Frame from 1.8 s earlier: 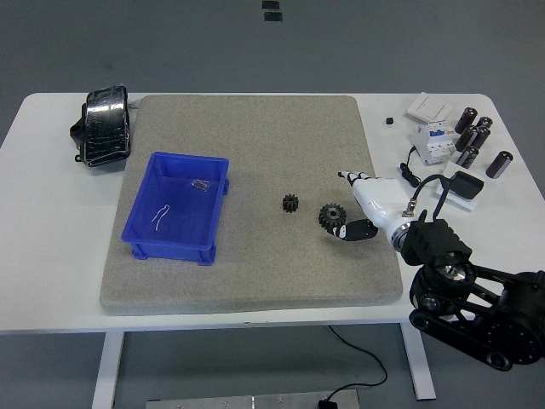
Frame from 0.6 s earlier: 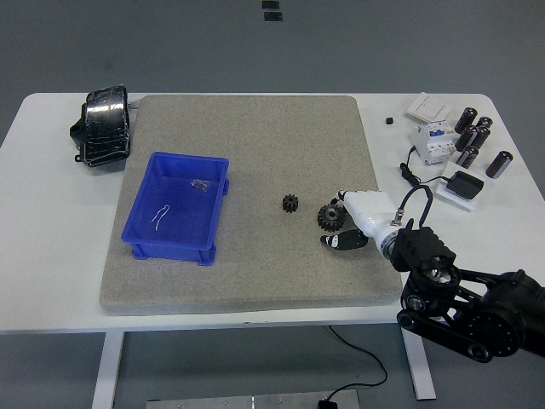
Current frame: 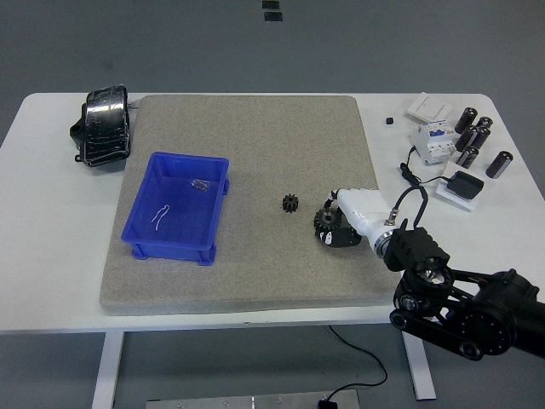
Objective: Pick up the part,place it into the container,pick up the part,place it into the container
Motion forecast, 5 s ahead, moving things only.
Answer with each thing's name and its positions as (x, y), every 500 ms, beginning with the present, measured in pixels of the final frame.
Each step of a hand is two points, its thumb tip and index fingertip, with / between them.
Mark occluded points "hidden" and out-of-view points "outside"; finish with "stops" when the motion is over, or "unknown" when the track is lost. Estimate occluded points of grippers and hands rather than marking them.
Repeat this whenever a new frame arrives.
large black gear: (327, 221) (318, 207) (299, 191) (243, 172) (207, 194) (190, 208) (182, 208) (181, 207) (181, 208) (160, 217) (134, 229)
blue plastic bin: (177, 207) (177, 207) (177, 207) (177, 207) (177, 207) (177, 207) (177, 207) (177, 207) (177, 207) (171, 207) (163, 208)
white and black robot hand (right): (318, 233)/(326, 205) (308, 220)/(317, 193) (288, 204)/(297, 176) (231, 187)/(240, 155) (196, 209)/(203, 176) (180, 225)/(184, 190) (173, 225)/(176, 189) (172, 223)/(175, 188) (173, 223)/(173, 186) (187, 210)/(183, 170) (215, 198)/(211, 157)

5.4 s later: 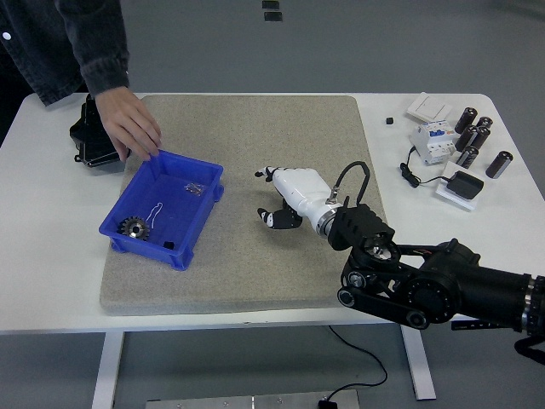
large black gear: (134, 229) (172, 246) (192, 252) stops
small black gear: (290, 203) (296, 201) (300, 199) (302, 199) (300, 203) (298, 205) (299, 205) (274, 200) (232, 193) (215, 241) (217, 243)
blue plastic bin: (163, 208) (196, 220) (213, 223) stops
white and black robot hand (right): (259, 210)/(255, 174) (278, 212)/(276, 179) (285, 212)/(284, 182) (291, 213)/(291, 186) (292, 214)/(294, 191) (293, 213)/(293, 192) (293, 211)/(294, 193) (270, 208)/(269, 190) (229, 203)/(226, 183) (221, 201)/(217, 188) (274, 156)/(271, 142)
human hand (left): (123, 159)/(147, 158) (159, 191)/(174, 188) (128, 96)/(141, 95) outside outside outside outside outside outside outside outside

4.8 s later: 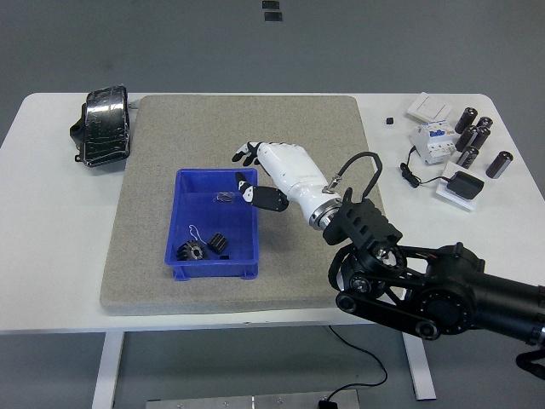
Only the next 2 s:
white and black robot hand (right): (238, 174)/(233, 159) (330, 130)/(328, 116) (385, 155)/(385, 135) (420, 161)/(407, 136) (449, 140)/(425, 134)

